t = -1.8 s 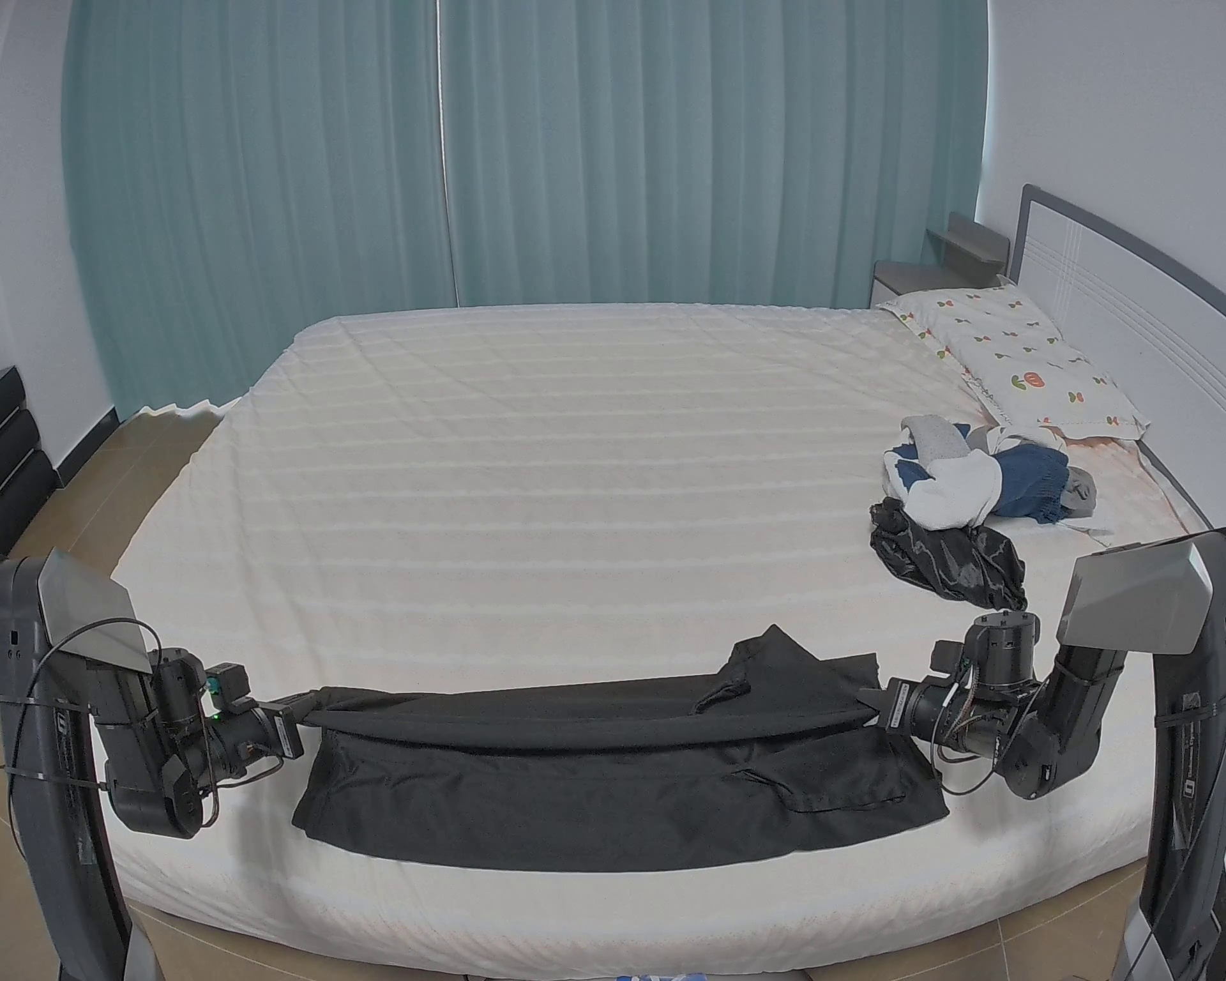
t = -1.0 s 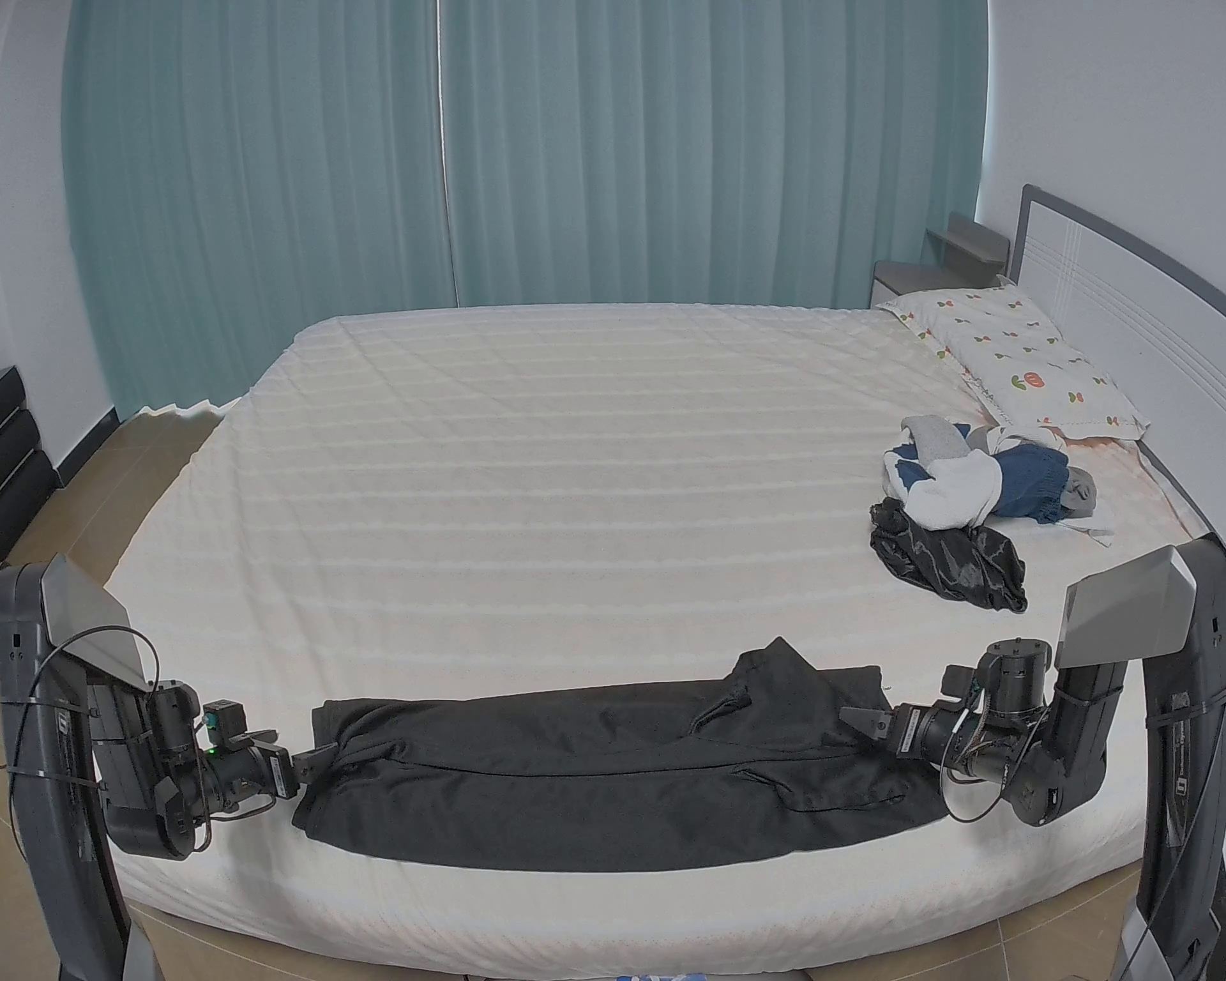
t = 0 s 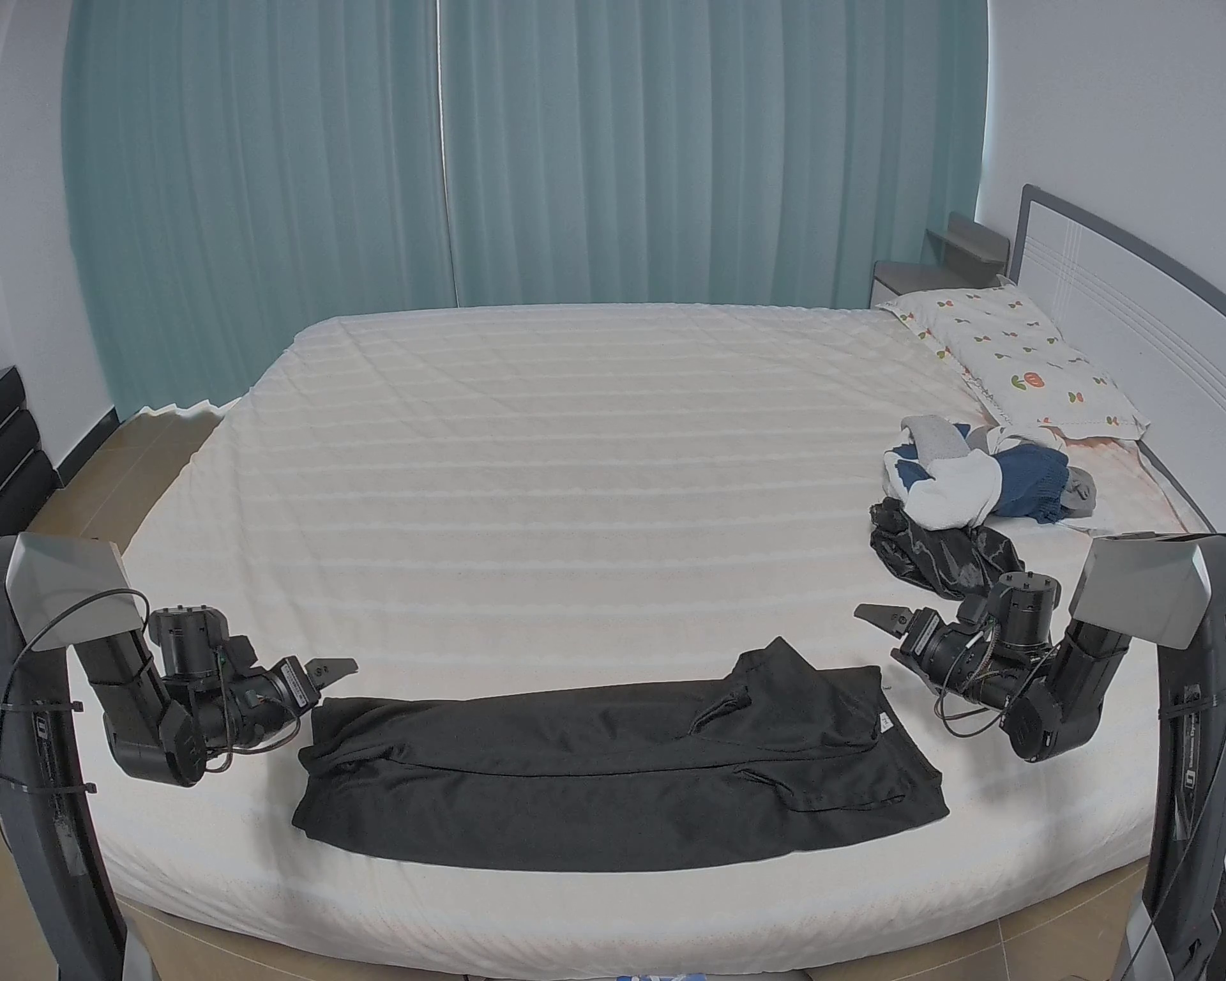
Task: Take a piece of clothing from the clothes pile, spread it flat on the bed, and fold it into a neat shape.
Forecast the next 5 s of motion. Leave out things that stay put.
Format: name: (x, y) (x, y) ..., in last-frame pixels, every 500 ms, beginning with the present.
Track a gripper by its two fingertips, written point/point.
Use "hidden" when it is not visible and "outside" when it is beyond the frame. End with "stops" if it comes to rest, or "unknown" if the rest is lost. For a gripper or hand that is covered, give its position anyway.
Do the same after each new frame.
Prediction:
robot's left gripper: (305, 699)/(353, 664) (310, 699)/(364, 662) (332, 690)/(335, 688) (309, 674)/(312, 672) (310, 674)/(312, 671) (311, 678)/(313, 675) (311, 679)/(313, 676) (311, 685)/(314, 682) (311, 690)/(327, 673) (314, 697)/(364, 662) (309, 710)/(364, 679)
robot's right gripper: (861, 604)/(895, 645) (853, 616)/(884, 660) (851, 623)/(883, 666) (852, 619)/(884, 661) (849, 624)/(882, 667) (851, 647)/(887, 686) (844, 654)/(877, 683) (874, 653)/(875, 655) stops

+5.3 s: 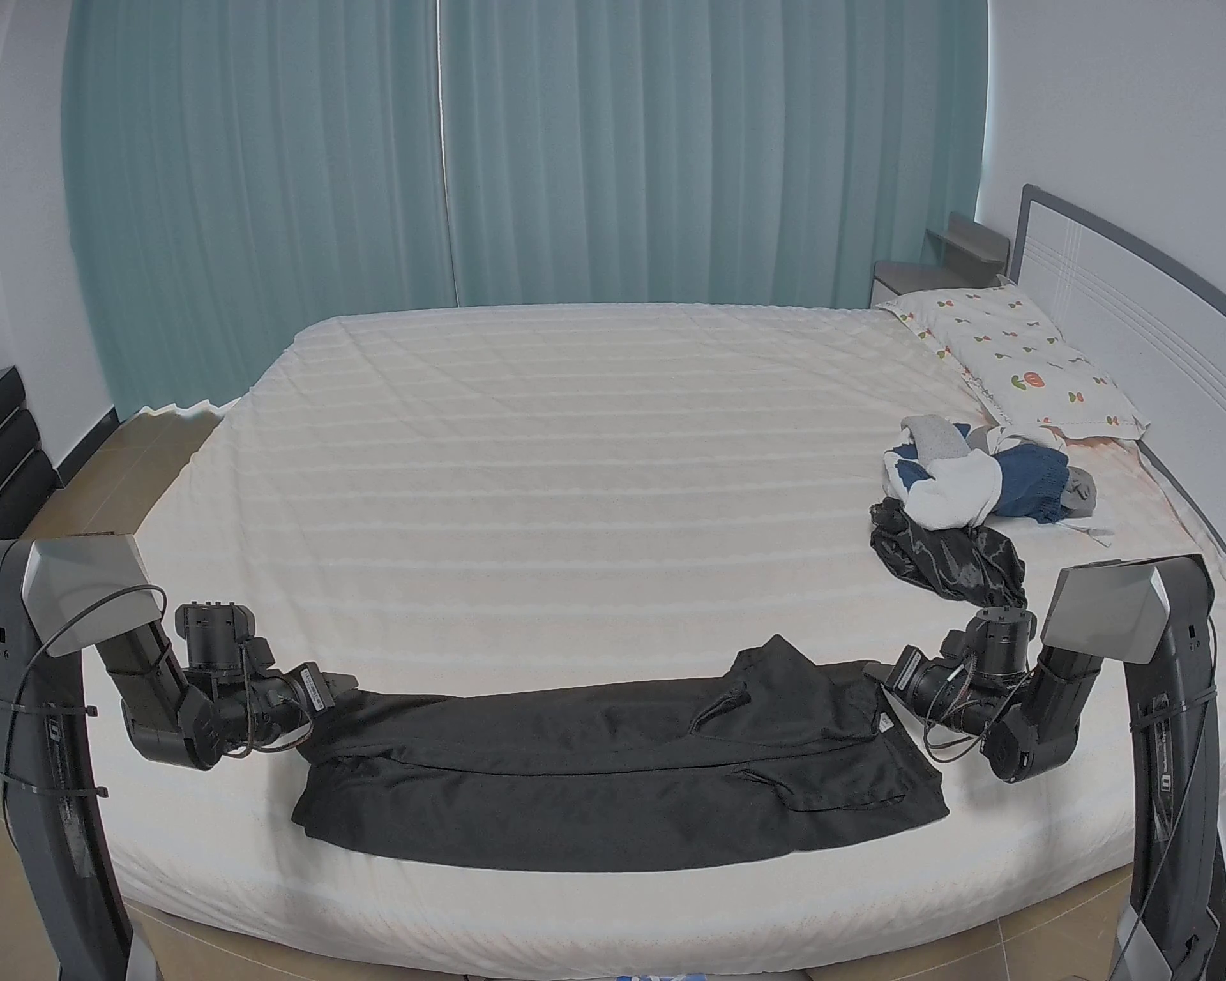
robot's left gripper: (316, 703)/(356, 681) (318, 691)/(321, 689) (312, 690)/(317, 687) (288, 707)/(341, 671) (287, 705)/(335, 662) stops
robot's right gripper: (870, 661)/(872, 663) (870, 661)/(872, 663) (873, 656)/(875, 658) (868, 618)/(903, 655) (795, 622)/(843, 660) (692, 673)/(756, 699) (660, 642)/(724, 671) (690, 604)/(750, 638) (782, 627)/(843, 651) (784, 653)/(844, 676) (819, 681)/(823, 682)

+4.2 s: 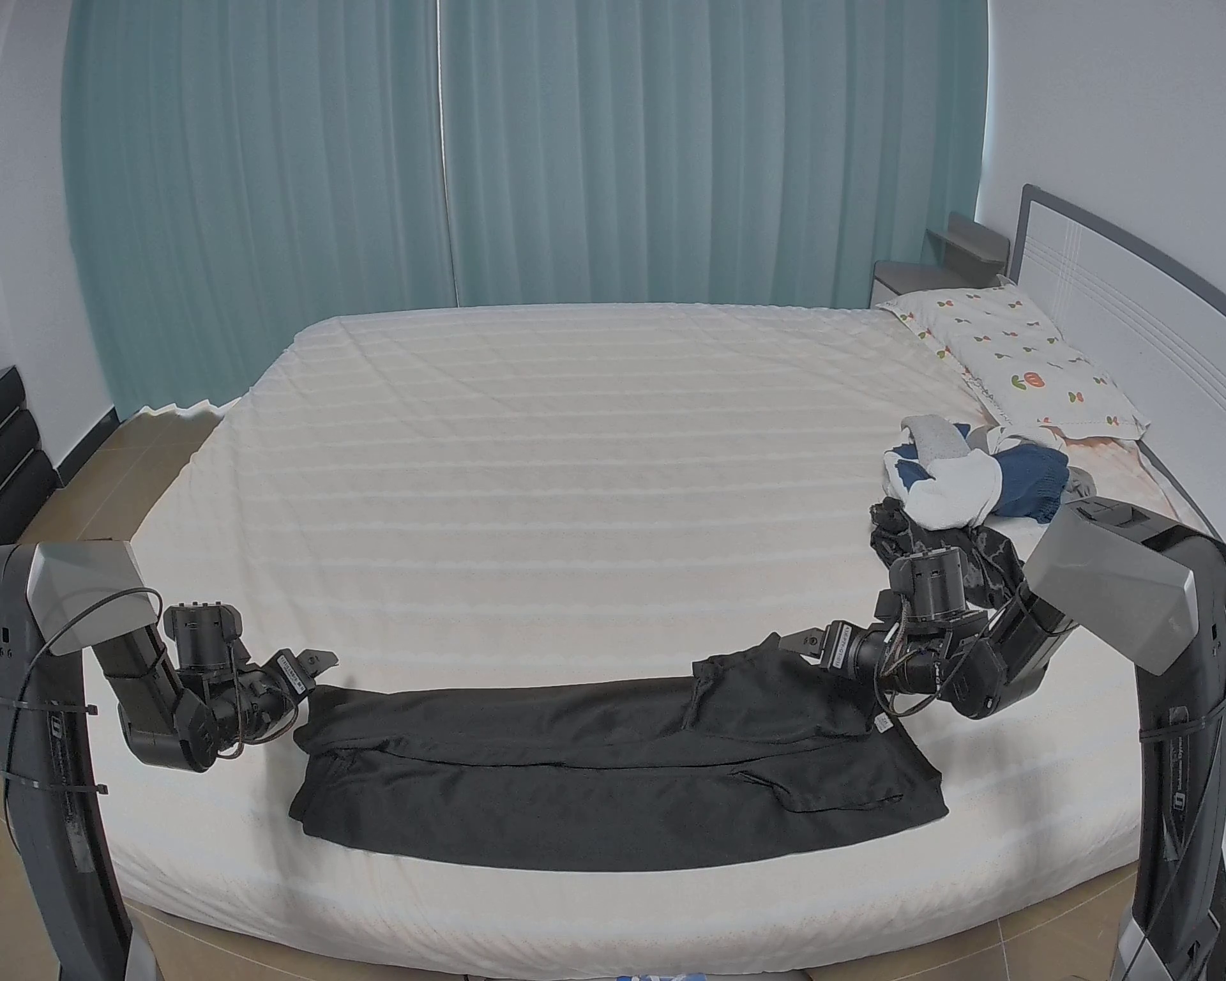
robot's right gripper: (786, 636)/(847, 659) (787, 666)/(841, 685) (826, 682)/(829, 683) (840, 699)/(844, 701) (835, 712)/(862, 721) (765, 655)/(826, 683) (716, 684)/(782, 710) (672, 634)/(736, 666) (677, 637)/(740, 671) (684, 629)/(751, 659) (657, 620)/(722, 654)

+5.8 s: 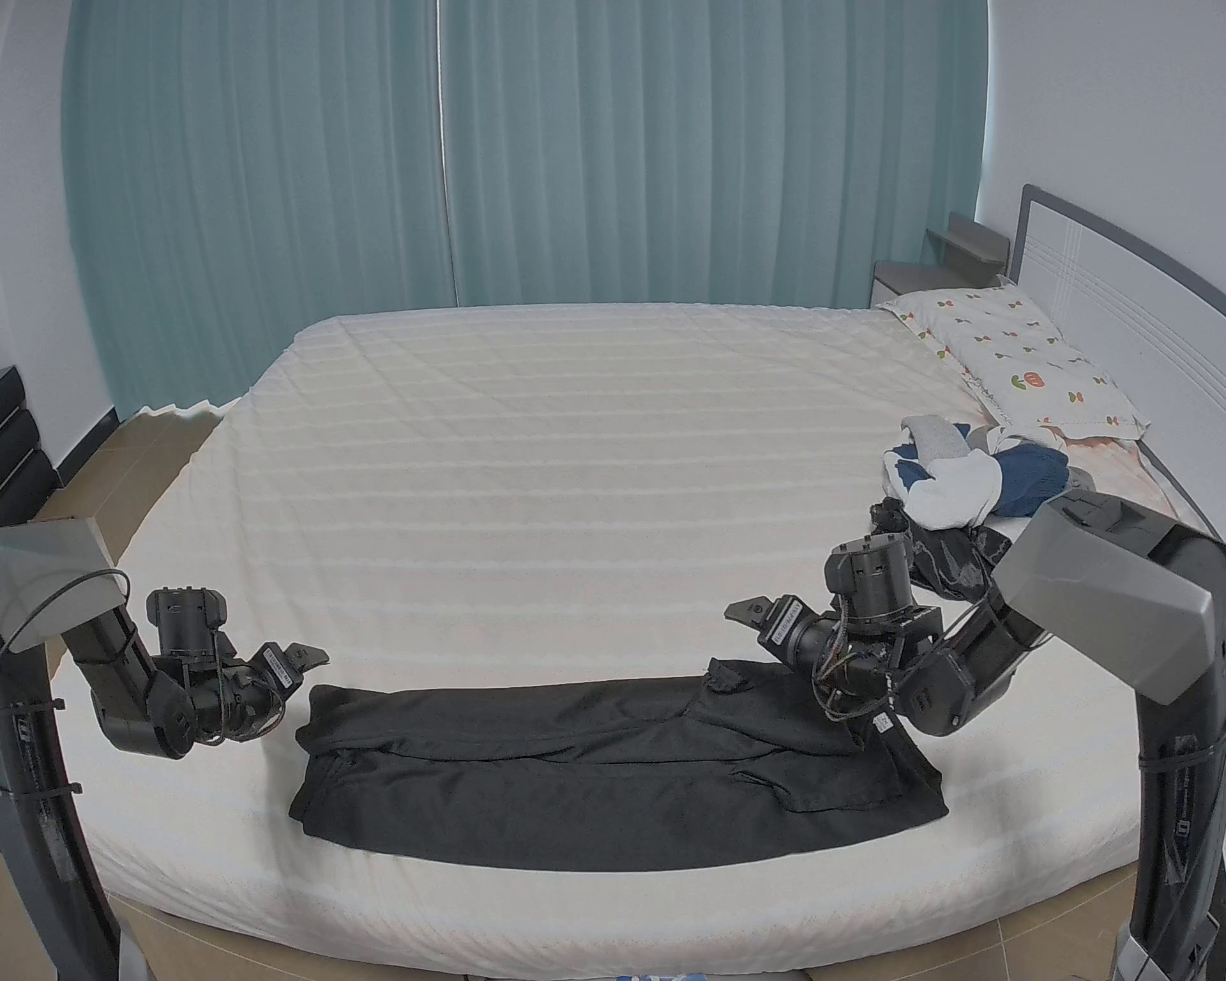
robot's left gripper: (280, 706)/(327, 657) (276, 752)/(338, 711) (298, 772)/(357, 729) (320, 741)/(334, 730) (315, 715)/(318, 712) (315, 710)/(318, 707) (315, 693)/(318, 690) (318, 670)/(321, 667) (313, 682)/(316, 679) stops
robot's right gripper: (733, 604)/(792, 654) (768, 654)/(826, 711) (774, 679)/(835, 734) (771, 681)/(831, 736) (756, 709)/(821, 760) (760, 703)/(819, 752) (811, 695)/(814, 698) (811, 672)/(818, 679) (760, 675)/(822, 735) (765, 691)/(827, 752) (767, 703)/(830, 762)

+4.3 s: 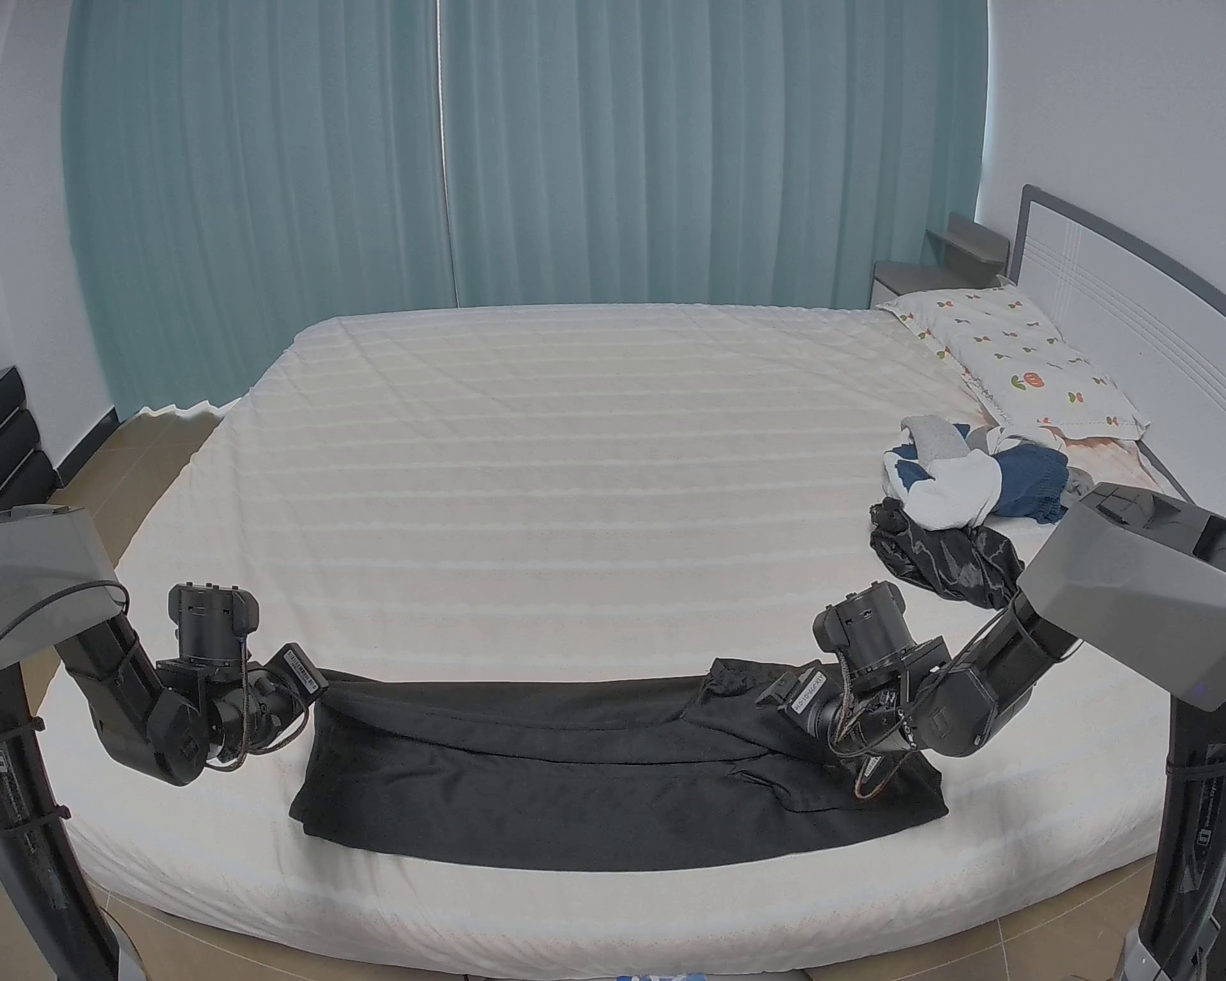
black shirt: (615, 763) (615, 763) (615, 763) (612, 758) (607, 734) (613, 757) (618, 766) stops
robot's left gripper: (312, 687)/(315, 684) (312, 691)/(315, 688) (312, 691)/(315, 688) (310, 673)/(313, 670) (308, 602)/(311, 599) (307, 675)/(311, 673) (314, 743)/(318, 742) (278, 773)/(348, 753) (268, 711)/(325, 671) (304, 699)/(359, 657) (334, 690)/(337, 687)
robot's right gripper: (764, 695)/(826, 754) (767, 701)/(829, 761) (798, 718)/(813, 732) (820, 691)/(823, 694) (839, 574)/(841, 578) (854, 674)/(858, 677) (846, 724)/(850, 726) (814, 704)/(880, 744) (846, 639)/(900, 692) (844, 626)/(885, 680) (843, 633)/(882, 686)

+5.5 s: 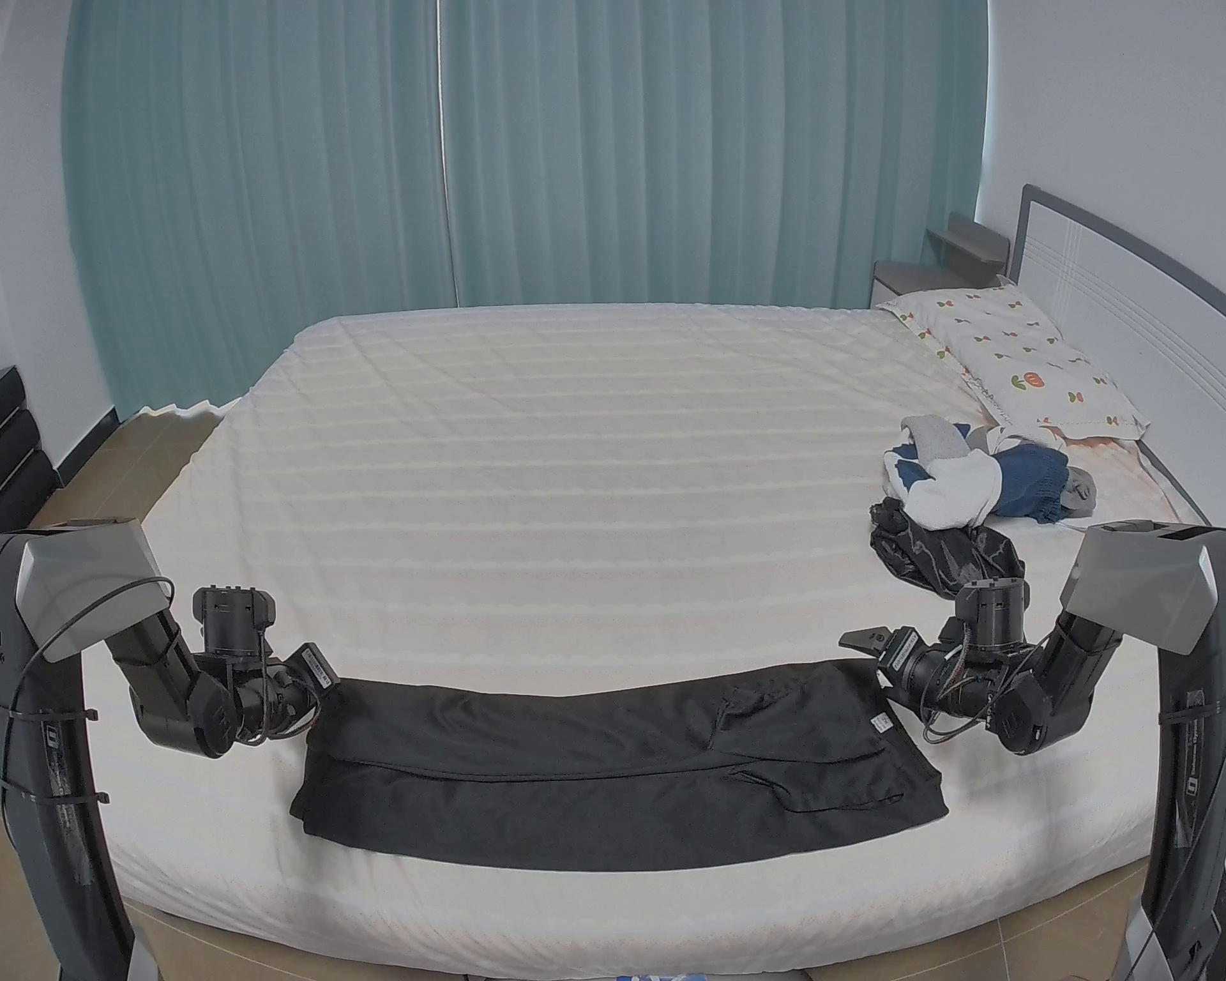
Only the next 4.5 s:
robot's left gripper: (327, 683)/(330, 681) (325, 687)/(328, 684) (318, 688)/(320, 685) (297, 711)/(341, 669) stops
robot's right gripper: (847, 633)/(887, 683) (864, 646)/(875, 659) (883, 631)/(885, 634) (867, 603)/(897, 648) (826, 633)/(873, 672) (835, 669)/(839, 672) (822, 650)/(866, 683) (764, 644)/(823, 675) (687, 677)/(752, 702) (692, 639)/(748, 675)

